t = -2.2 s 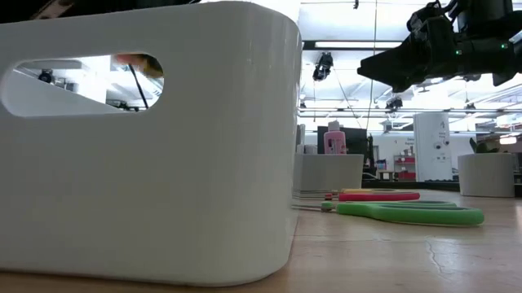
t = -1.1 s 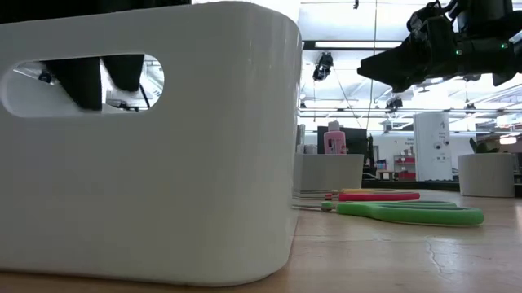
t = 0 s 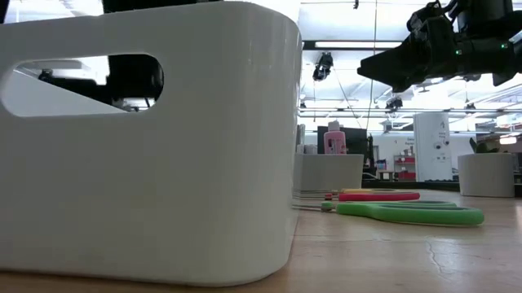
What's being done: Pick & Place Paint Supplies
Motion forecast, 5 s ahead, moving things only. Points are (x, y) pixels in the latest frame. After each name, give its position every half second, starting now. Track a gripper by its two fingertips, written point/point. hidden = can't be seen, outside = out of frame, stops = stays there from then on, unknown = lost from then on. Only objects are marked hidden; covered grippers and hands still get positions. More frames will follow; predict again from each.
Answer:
robot's left gripper: (137, 141)/(159, 141) (144, 169)/(164, 168) (142, 178)/(162, 178) (141, 185)/(161, 185) (143, 186)/(158, 186) (149, 186)/(151, 186) (150, 184)/(151, 184) (148, 181)/(149, 181) (152, 167)/(153, 167) (160, 120)/(161, 120) (207, 52)/(208, 51)

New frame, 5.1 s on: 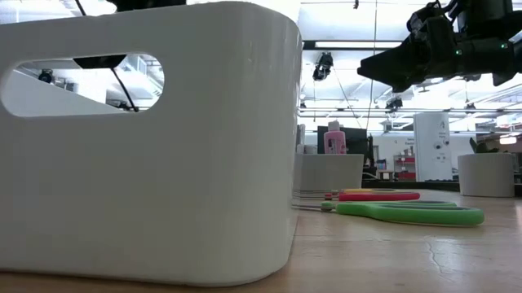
white plastic bin: (147, 146) (147, 146) (147, 146) (139, 133) (144, 146) stops
robot's left gripper: (210, 42)/(211, 41) (233, 51)/(235, 50) (212, 121)/(216, 118) (205, 94)/(235, 69) (231, 34)/(246, 18) (278, 48)/(285, 39) (321, 92)/(329, 84) (337, 144)/(347, 143) (339, 150)/(351, 147) (335, 178)/(346, 179) (335, 185)/(344, 187)

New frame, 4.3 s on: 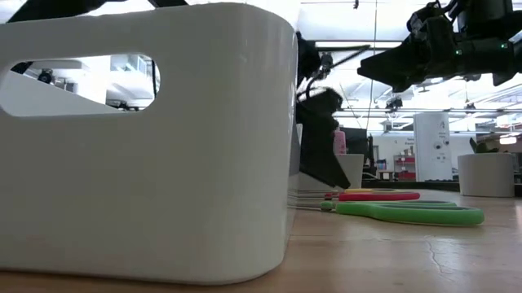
red scissors: (364, 196) (362, 196) (360, 196) (359, 196) (355, 196) (346, 191) (332, 167) hidden hidden hidden hidden
robot's left gripper: (338, 167)/(350, 166) (334, 184)/(345, 186) (336, 186)/(341, 187) (335, 187)/(339, 188) (333, 188)/(336, 189) (323, 174)/(325, 174) (320, 150)/(322, 149) (285, 104)/(289, 102) (215, 85)/(220, 84) (148, 89)/(153, 88) (115, 115)/(122, 115)

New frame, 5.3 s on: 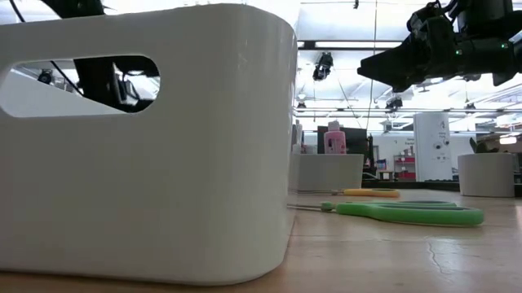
robot's left gripper: (114, 135)/(120, 135) (108, 148)/(117, 148) (108, 148)/(118, 148) (107, 145)/(127, 145) (198, 91)/(211, 83) (274, 101)/(281, 93) (332, 126)/(341, 120) (334, 158)/(346, 154) (331, 174)/(343, 172) (328, 179)/(337, 179) (328, 181)/(333, 182)

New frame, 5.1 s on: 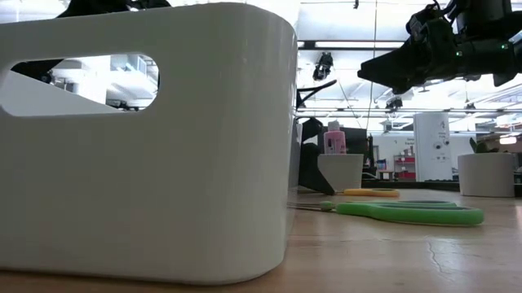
orange scissors: (357, 192) (354, 192) (351, 192) (338, 192) (324, 193) hidden hidden hidden hidden hidden hidden
robot's left gripper: (329, 181)/(332, 182) (329, 182)/(331, 182) (327, 182)/(329, 182) (312, 183)/(314, 182) (272, 183)/(273, 183) (195, 178)/(196, 179) (166, 178)/(167, 178) (171, 176)/(173, 176) (184, 164)/(186, 163) (193, 128)/(196, 128) (135, 98)/(140, 99)

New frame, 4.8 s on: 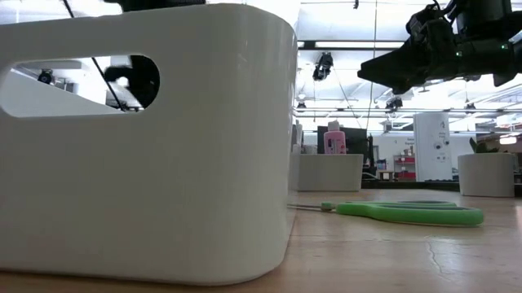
robot's left gripper: (158, 109)/(163, 110) (111, 100)/(117, 101) (98, 140)/(104, 141) (100, 141)/(118, 142) (174, 91)/(187, 84) (249, 68)/(258, 56) (348, 95)/(361, 83) (383, 116)/(403, 106) (300, 19)/(310, 5) outside outside

